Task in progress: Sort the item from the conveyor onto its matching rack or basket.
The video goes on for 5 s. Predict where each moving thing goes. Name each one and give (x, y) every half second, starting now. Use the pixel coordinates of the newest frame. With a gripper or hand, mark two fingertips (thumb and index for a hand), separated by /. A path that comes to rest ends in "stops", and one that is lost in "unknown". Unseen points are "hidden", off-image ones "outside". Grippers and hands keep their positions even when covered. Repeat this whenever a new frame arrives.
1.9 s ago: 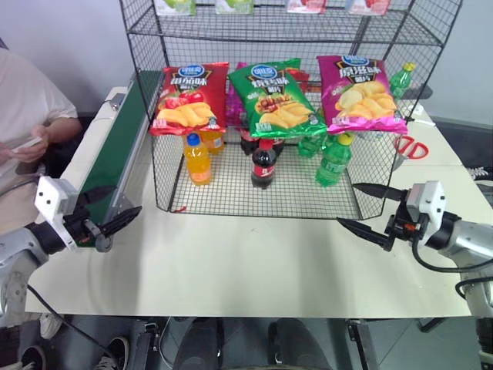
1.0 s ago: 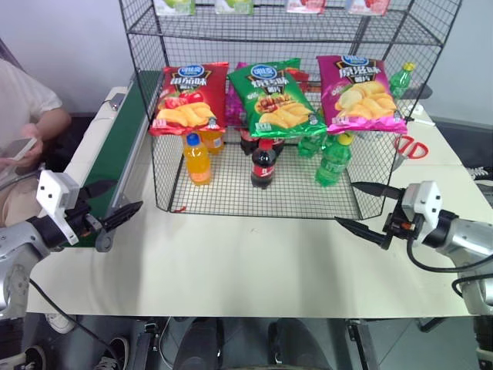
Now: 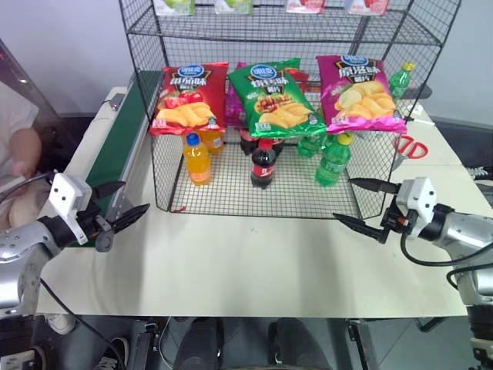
green chip bag: (276, 100) (276, 100) (284, 111) (227, 113) (36, 60) (109, 52) (144, 81) (145, 93) (137, 103) (129, 118) (122, 134)
left gripper: (126, 182)/(150, 204) (128, 183)/(151, 206) (128, 183)/(151, 206) (127, 185)/(150, 207) (129, 192)/(151, 215) (135, 200)/(154, 223) (131, 195)/(152, 221) (130, 193)/(151, 220) (119, 193)/(143, 219) (90, 191)/(120, 220) (57, 195)/(88, 228)
right gripper: (348, 180)/(332, 214) (346, 184)/(331, 218) (343, 185)/(329, 219) (342, 185)/(328, 220) (340, 184)/(326, 219) (337, 185)/(323, 220) (335, 183)/(322, 219) (333, 183)/(321, 219) (324, 182)/(312, 218) (299, 188)/(290, 226) (273, 205)/(271, 246)
hand on the left: outside (257, 66)/(262, 48) (258, 94)/(267, 82) (233, 92)/(246, 95) outside (127, 59)/(137, 48) (139, 92)/(145, 83) (143, 105)/(148, 92) (53, 170)/(60, 166) (12, 205)/(22, 210) (15, 212)/(27, 225)
hand on the right: (17, 171)/(19, 189) outside outside (26, 174)/(34, 195) (19, 177)/(25, 207) (19, 177)/(24, 209) (20, 180)/(21, 213) (21, 184)/(21, 214) (21, 174)/(23, 202) (18, 168)/(19, 197) (12, 175)/(15, 198)

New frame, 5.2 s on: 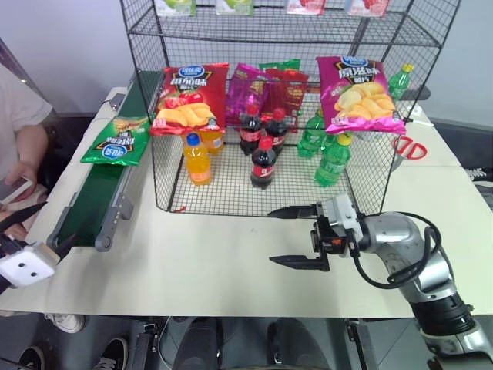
green chip bag: (119, 141) (112, 158) (104, 180) (96, 201) (94, 204) (110, 212) (161, 233) (215, 217) (216, 210) (213, 208) (222, 209)
left gripper: (47, 202)/(76, 234) (52, 197)/(79, 229) (64, 200)/(87, 230) (74, 204)/(88, 226) (84, 205)/(88, 216) (98, 218)/(101, 220) (136, 226)/(143, 224) (182, 204)/(192, 206) (186, 199)/(196, 200) (184, 198)/(194, 199) (189, 198)/(198, 199)
right gripper: (267, 215)/(269, 258) (271, 208)/(271, 250) (274, 206)/(272, 247) (277, 203)/(273, 244) (279, 200)/(274, 241) (279, 204)/(277, 244) (285, 207)/(288, 237) (292, 202)/(298, 220) (290, 202)/(297, 220) (288, 206)/(294, 226) (288, 211)/(288, 233)
hand on the left: (13, 215)/(25, 231) (13, 217)/(24, 231) (17, 218)/(24, 231) (23, 217)/(25, 231) stops
hand on the right: (8, 182)/(15, 200) (13, 174)/(15, 200) (14, 174)/(15, 199) (18, 174)/(18, 199) (16, 178)/(21, 199) (13, 183)/(21, 199) (15, 182)/(20, 201) (17, 179)/(21, 200) (18, 178)/(21, 199) (15, 175)/(18, 199) (15, 172)/(16, 198)

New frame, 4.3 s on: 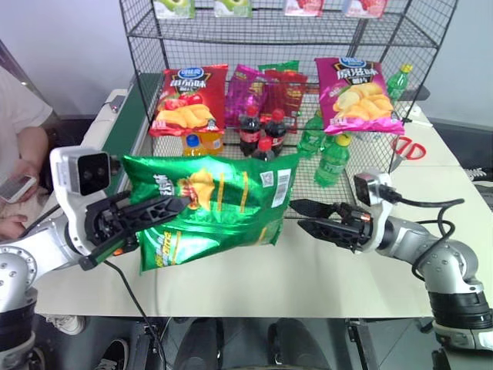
green chip bag: (210, 208) (218, 209) (227, 210) (232, 212) (231, 217) (244, 198) (275, 121) (288, 85) (286, 86) (279, 87) (270, 90)
left gripper: (183, 198)/(192, 200) (187, 198)/(197, 199) (191, 197)/(201, 198) (194, 198)/(203, 199) (191, 201)/(200, 202) (185, 189)/(188, 195) (183, 178)/(185, 192) (182, 171)/(194, 191) (174, 167)/(194, 191) (174, 168)/(196, 193) (175, 169)/(198, 193)
right gripper: (289, 203)/(297, 223) (288, 209)/(290, 230) (287, 214)/(284, 237) (283, 221)/(276, 243) (270, 230)/(264, 241) (270, 217)/(266, 221) (295, 147)/(290, 148) (316, 97)/(316, 103) (311, 94)/(312, 102) (297, 99)/(297, 107) (284, 87)/(245, 113)
hand on the right: (15, 176)/(19, 200) (15, 173)/(17, 199) (15, 171)/(15, 198) (16, 170)/(14, 197) (17, 170)/(14, 197) (19, 166)/(12, 195) (17, 156)/(10, 183) outside outside outside outside

